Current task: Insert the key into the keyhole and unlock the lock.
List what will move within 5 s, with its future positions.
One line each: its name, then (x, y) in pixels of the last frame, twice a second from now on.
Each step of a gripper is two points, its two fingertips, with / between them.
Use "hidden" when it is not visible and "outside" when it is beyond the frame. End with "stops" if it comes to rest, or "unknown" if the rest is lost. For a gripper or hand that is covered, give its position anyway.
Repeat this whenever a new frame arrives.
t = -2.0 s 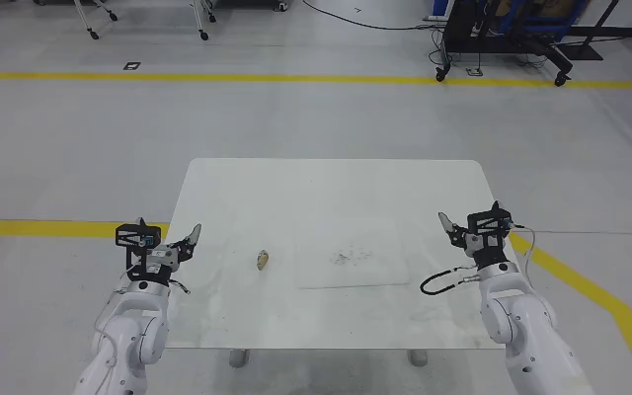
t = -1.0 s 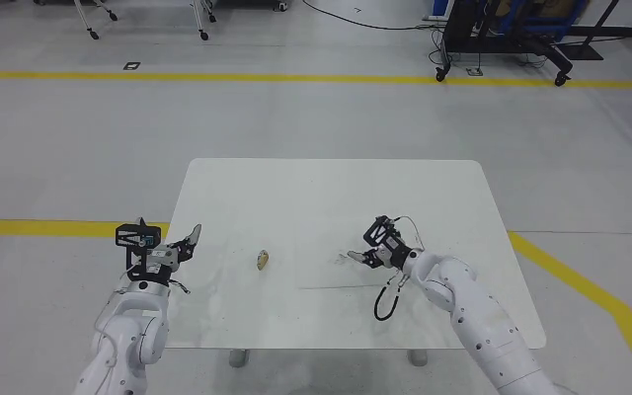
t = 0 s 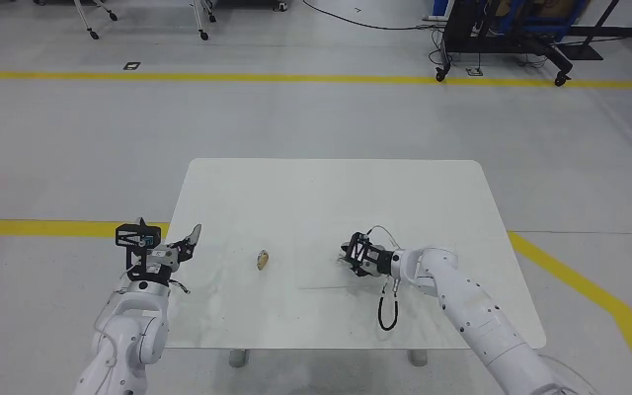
small silver key: (343, 257) (346, 252) (353, 236) (358, 224) (354, 223) (352, 213) (325, 226) (307, 245) (307, 236) (303, 239) (300, 238)
robot's left gripper: (142, 220)/(206, 227) (142, 220)/(206, 227) (142, 220)/(206, 227) (142, 220)/(206, 227) (193, 210)/(231, 211) (234, 208)/(249, 205) (279, 231)/(272, 231) (297, 236)/(296, 238) (300, 240)/(299, 242) (302, 245)/(302, 245) (298, 241)/(298, 241)
robot's right gripper: (338, 261)/(344, 247) (342, 254)/(342, 253) (348, 233)/(349, 233) (359, 220)/(359, 220) (354, 218)/(355, 218) (361, 208)/(361, 208) (331, 220)/(331, 220) (308, 240)/(308, 240) (309, 230)/(309, 230) (304, 235)/(304, 235) (314, 238)/(303, 233)

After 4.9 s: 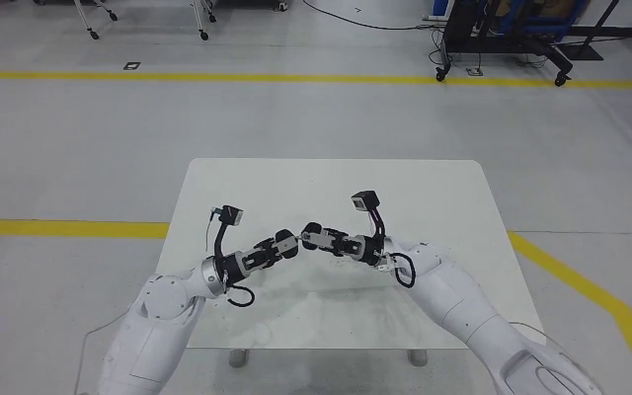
small silver key: (300, 237) (300, 241) (303, 252) (304, 256) (309, 251) (336, 231) (344, 228) (350, 227) (350, 227) (350, 227) (345, 216)
brass padlock: hidden hidden hidden hidden hidden (263, 260) (263, 260) (263, 260) (264, 257) (266, 250) (270, 237)
robot's left gripper: (298, 240)/(298, 240) (297, 244)/(297, 244) (302, 259)/(302, 259) (303, 260)/(303, 260) (301, 258)/(301, 259) (256, 225)/(268, 254) (246, 241)/(277, 283) (258, 250)/(274, 270) (267, 257)/(268, 258) (268, 243)/(269, 244) (271, 227)/(272, 227)
robot's right gripper: (310, 237)/(303, 233) (314, 247)/(313, 233) (315, 266)/(313, 253) (307, 261)/(306, 256) (306, 255)/(306, 255) (345, 230)/(345, 229) (352, 229)/(351, 228) (352, 229)/(351, 228) (352, 229)/(351, 228) (352, 229)/(351, 228) (346, 218)/(346, 218)

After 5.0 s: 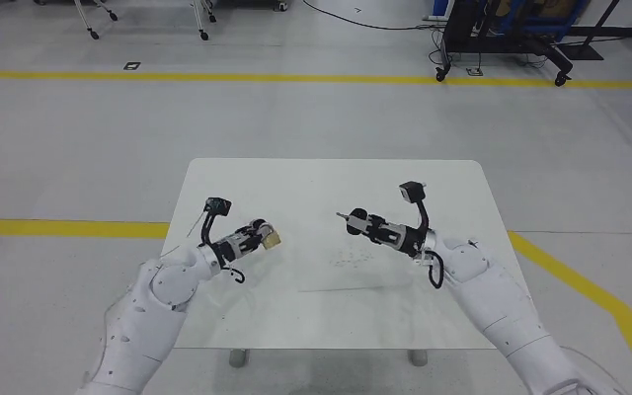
small silver key: (345, 216) (340, 210) (330, 202) (330, 203) (323, 216) (314, 220) (313, 220) (312, 219) (311, 212) (308, 212) (312, 207)
brass padlock: (270, 237) (276, 222) (288, 217) (296, 203) (299, 206) (298, 207) (300, 208) (300, 209) (296, 204) stops
robot's left gripper: (271, 227)/(272, 227) (279, 213)/(279, 213) (298, 208)/(297, 208) (301, 195)/(301, 195) (305, 202)/(305, 201) (301, 199)/(301, 199) (303, 202)/(303, 201) (304, 202)/(304, 202) (300, 197)/(300, 196) stops
robot's right gripper: (346, 218)/(346, 218) (341, 211)/(341, 211) (333, 202)/(333, 202) (332, 202)/(332, 202) (323, 223)/(323, 223) (314, 220)/(314, 221) (312, 220)/(312, 220) (314, 217)/(314, 217) (313, 211)/(314, 211) (310, 210)/(310, 210) (308, 209)/(308, 210)

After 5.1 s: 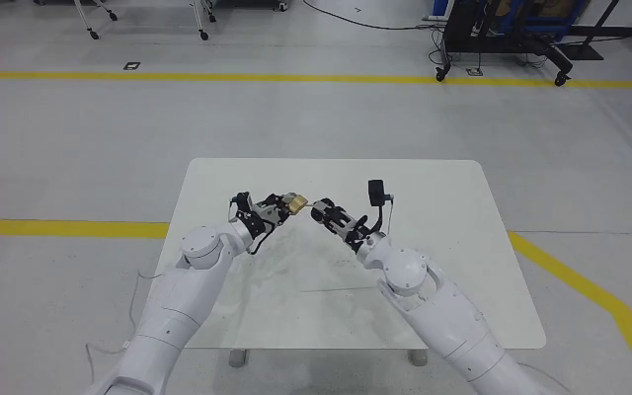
robot's right gripper: (315, 203)/(315, 203) (313, 201)/(313, 201) (309, 199)/(309, 199) (309, 196)/(309, 196) (306, 192)/(306, 192) (310, 195)/(310, 195) (306, 201)/(306, 201) (303, 211)/(303, 210) (312, 210)/(312, 210) (304, 212)/(304, 212) (304, 211)/(304, 212)

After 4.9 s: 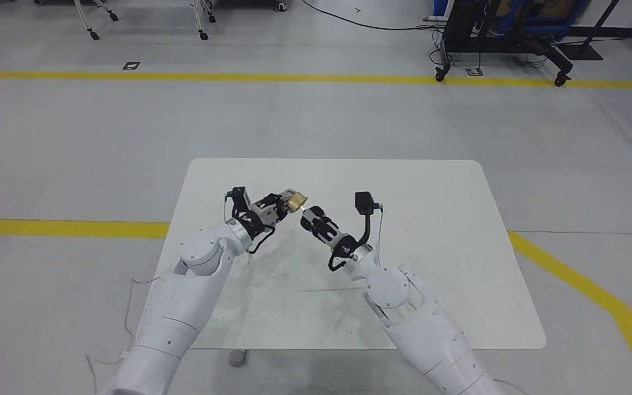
small silver key: (303, 210) (305, 211) (301, 207) (298, 203) (299, 203) (301, 204) (305, 204) (309, 209) (316, 229) (324, 250) (329, 267)
brass padlock: (294, 199) (299, 203) (295, 199) (292, 196) (293, 196) (294, 196) (298, 196) (301, 200) (309, 220) (317, 240) (323, 255)
robot's left gripper: (297, 192)/(297, 192) (303, 197)/(303, 197) (298, 194)/(298, 194) (294, 186)/(293, 186) (295, 186)/(294, 185) (298, 187)/(298, 187) (301, 188)/(301, 188) (299, 185)/(299, 185) (297, 184)/(297, 184) (315, 216)/(315, 216) (322, 246)/(322, 246)
robot's right gripper: (305, 211)/(305, 211) (305, 212)/(305, 212) (298, 205)/(313, 218) (316, 194)/(309, 222) (300, 206)/(299, 209) (305, 202)/(304, 203) (309, 201)/(309, 202) (310, 203)/(310, 203) (315, 200)/(312, 206) (397, 169)/(372, 204) (410, 167)/(387, 202)

